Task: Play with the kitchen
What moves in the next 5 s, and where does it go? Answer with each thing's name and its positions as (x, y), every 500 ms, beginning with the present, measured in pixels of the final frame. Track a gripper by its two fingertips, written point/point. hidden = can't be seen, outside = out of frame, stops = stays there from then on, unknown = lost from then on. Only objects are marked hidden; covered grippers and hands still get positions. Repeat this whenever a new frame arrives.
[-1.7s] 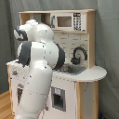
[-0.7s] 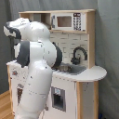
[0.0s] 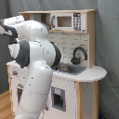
white robot gripper: (18, 54)/(28, 58) (13, 54)/(23, 58) (6, 55)/(15, 60) outside outside outside outside outside outside outside outside

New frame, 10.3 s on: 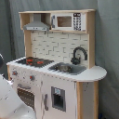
white robot gripper: (3, 74)/(12, 79) (6, 73)/(15, 80) (5, 71)/(15, 78) (8, 72)/(17, 79) (9, 72)/(18, 80) (10, 72)/(18, 81) (9, 72)/(17, 81) (10, 71)/(17, 81) (10, 71)/(17, 80) (11, 70)/(16, 80) (11, 70)/(16, 80)

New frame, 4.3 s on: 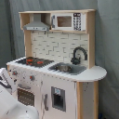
white robot gripper: (11, 70)/(16, 80) (11, 70)/(16, 80) (11, 69)/(16, 80) (12, 69)/(16, 79) (12, 69)/(17, 79) (12, 69)/(18, 79) (14, 70)/(18, 79) (14, 70)/(17, 76) (14, 71)/(16, 75) (13, 71)/(16, 75) (13, 71)/(17, 74)

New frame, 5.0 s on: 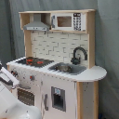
white robot gripper: (13, 71)/(17, 74) (13, 72)/(17, 74) (13, 72)/(17, 74) (12, 73)/(17, 73) (12, 73)/(17, 73) (10, 73)/(18, 74) (9, 74)/(16, 76) (4, 75)/(12, 79) (1, 76)/(9, 82) (1, 78)/(8, 85) (2, 79)/(9, 87)

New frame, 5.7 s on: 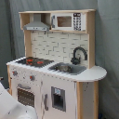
white robot gripper: (3, 79)/(9, 89) (4, 79)/(9, 91) (5, 80)/(9, 92) (6, 81)/(10, 93) (8, 82)/(12, 93) (10, 82)/(14, 93) (12, 81)/(15, 93) (15, 82)/(17, 93) (17, 82)/(19, 93) (19, 82)/(21, 94) (22, 83)/(23, 95)

